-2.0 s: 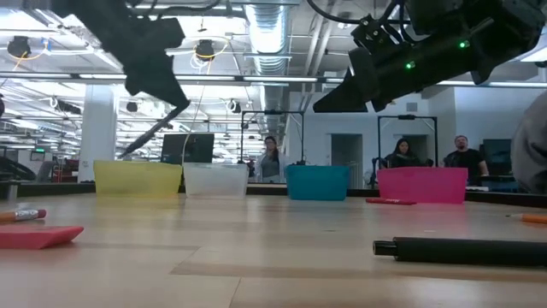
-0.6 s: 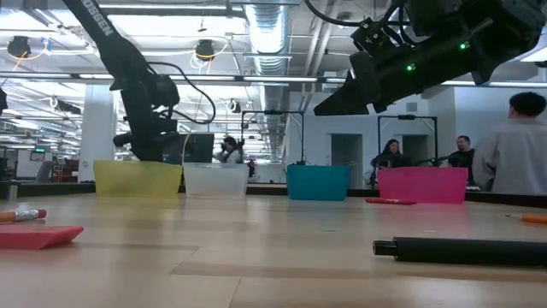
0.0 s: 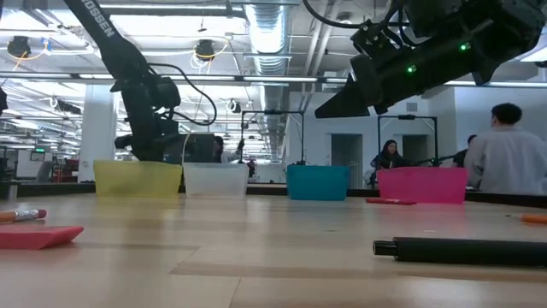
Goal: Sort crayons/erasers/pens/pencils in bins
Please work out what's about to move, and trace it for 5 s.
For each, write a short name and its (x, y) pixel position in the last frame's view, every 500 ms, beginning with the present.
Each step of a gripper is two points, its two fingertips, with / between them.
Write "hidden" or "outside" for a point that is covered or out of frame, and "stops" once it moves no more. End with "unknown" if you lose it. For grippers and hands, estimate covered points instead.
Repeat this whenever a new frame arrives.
robot's left gripper: (155, 175)/(158, 175) (151, 175)/(156, 176) (159, 144)/(162, 145) (184, 104)/(185, 104) (207, 99)/(207, 99) (209, 94)/(209, 94) (223, 101)/(223, 101) (249, 106)/(249, 106) (250, 110)/(250, 110) (249, 116)/(249, 116) (249, 118)/(248, 118)
robot's right gripper: (316, 113)/(316, 113) (316, 113)/(316, 113) (316, 115)/(316, 115) (317, 116)/(317, 116) (317, 117)/(317, 117) (317, 117)/(317, 117) (320, 123)/(320, 123) (318, 122)/(318, 122) (364, 131)/(364, 131) (453, 154)/(453, 154) (529, 168)/(529, 168)

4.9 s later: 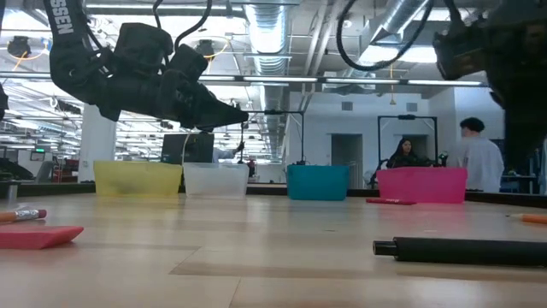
orange pencil: (532, 218) (532, 218) (532, 218) (532, 218) (532, 218) (532, 218) (527, 219) (517, 214) (481, 190) (411, 159) (338, 130)
robot's left gripper: (249, 118)/(249, 118) (248, 119)/(248, 119) (248, 119)/(248, 119) (248, 119)/(248, 119) (248, 119)/(248, 119) (248, 119)/(248, 119) (248, 119)/(248, 119) (248, 120)/(248, 120) (248, 121)/(248, 121) (242, 131)/(242, 129) (237, 124)/(235, 96)
robot's right gripper: (516, 166)/(516, 166) outside outside outside outside outside outside outside outside/(545, 203) (419, 164)/(418, 163) (356, 145)/(354, 144)

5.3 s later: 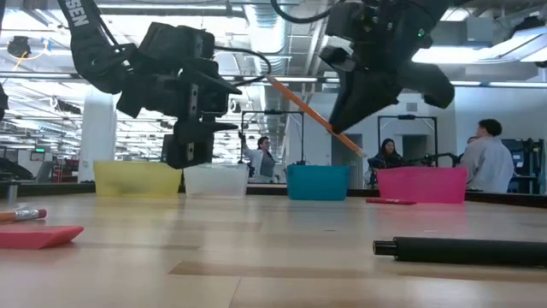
orange pencil: (315, 115) (278, 79) (266, 76) (260, 82) (255, 69) (254, 72) (255, 79) (256, 87) (251, 100) (237, 108) (224, 123)
robot's left gripper: (236, 126)/(240, 95) (246, 111)/(250, 80) (255, 101)/(258, 69) (262, 85)/(262, 54) (263, 82)/(262, 59) (264, 77)/(263, 66) (265, 76)/(265, 73) (265, 82)/(265, 80) (261, 112)/(261, 111) (237, 111)/(237, 111) (223, 133)/(223, 133)
robot's right gripper: (335, 133)/(333, 132) (288, 94)/(286, 91) (281, 86)/(279, 83) (275, 93)/(274, 91) (271, 83)/(270, 81) (271, 84)/(270, 81) (273, 83)/(267, 70) (289, 78)/(277, 48) (308, 89)/(302, 70) (293, 126)/(293, 125) (278, 83)/(278, 83)

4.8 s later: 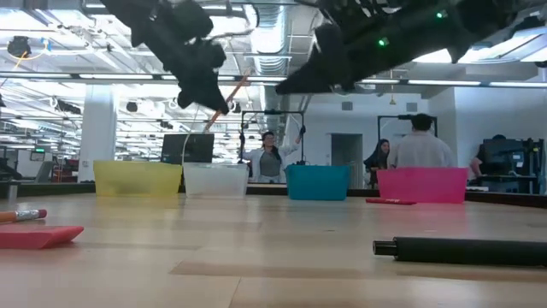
orange pencil: (227, 103) (222, 148) (219, 166) (214, 171) (208, 183) (206, 189) stops
robot's left gripper: (226, 113)/(227, 112) (218, 161)/(219, 161) (214, 179)/(214, 179) (210, 179)/(211, 179) (209, 180)/(212, 179) (214, 170)/(217, 169) (228, 123)/(228, 123) (206, 164)/(206, 164) (221, 183)/(221, 183) (226, 178)/(226, 178) (221, 180)/(221, 180)
robot's right gripper: (278, 91)/(278, 91) (280, 89)/(280, 89) (281, 90)/(281, 90) (281, 90)/(281, 90) (281, 91)/(281, 91) (282, 93)/(282, 93) (290, 102)/(290, 102) (289, 96)/(289, 96) stops

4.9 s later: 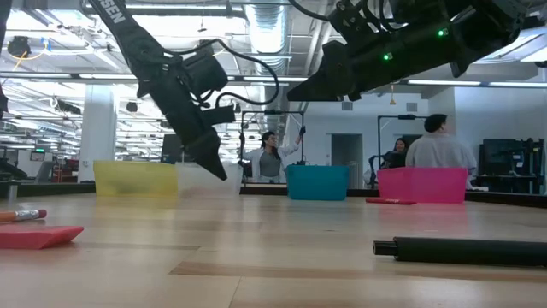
robot's left gripper: (224, 178)/(224, 178) (217, 180)/(217, 180) (221, 148)/(221, 148) (220, 110)/(220, 110) (210, 112)/(210, 112) (208, 116)/(208, 116) (208, 116)/(208, 116) (207, 121)/(207, 121) stops
robot's right gripper: (289, 96)/(289, 96) (290, 99)/(290, 99) (291, 104)/(291, 104) (291, 112)/(291, 112) (333, 127)/(333, 127) (357, 154)/(357, 154) (391, 157)/(391, 158) (469, 157)/(469, 157) (534, 204)/(521, 202) outside outside

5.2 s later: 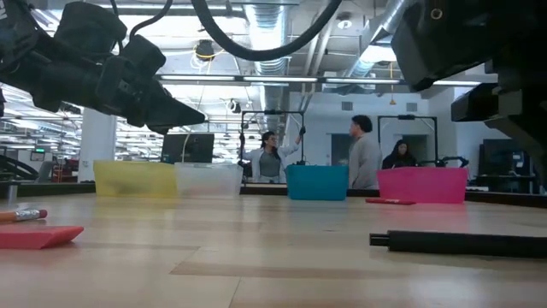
black pen: (461, 244) (459, 242) (427, 175) (358, 133) (286, 92) (240, 66) (232, 64) (232, 64) (232, 64) (230, 64) (201, 72)
robot's left gripper: (205, 120)/(205, 120) (206, 120)/(206, 120) (201, 82)/(201, 82) (188, 78)/(188, 78) (186, 74)/(186, 74) (191, 54)/(187, 43) (220, 43)/(216, 28) (238, 35)/(234, 20) (236, 27)/(236, 24) (240, 33)/(240, 31) (206, 45)/(206, 43)
robot's right gripper: outside outside (465, 189)/(461, 188) (393, 130)/(391, 130) (290, 111)/(290, 112) (241, 76)/(241, 78) (232, 73)/(232, 75) (232, 74)/(232, 76) (231, 71)/(232, 74) (230, 73)/(235, 87) (231, 81)/(236, 95)

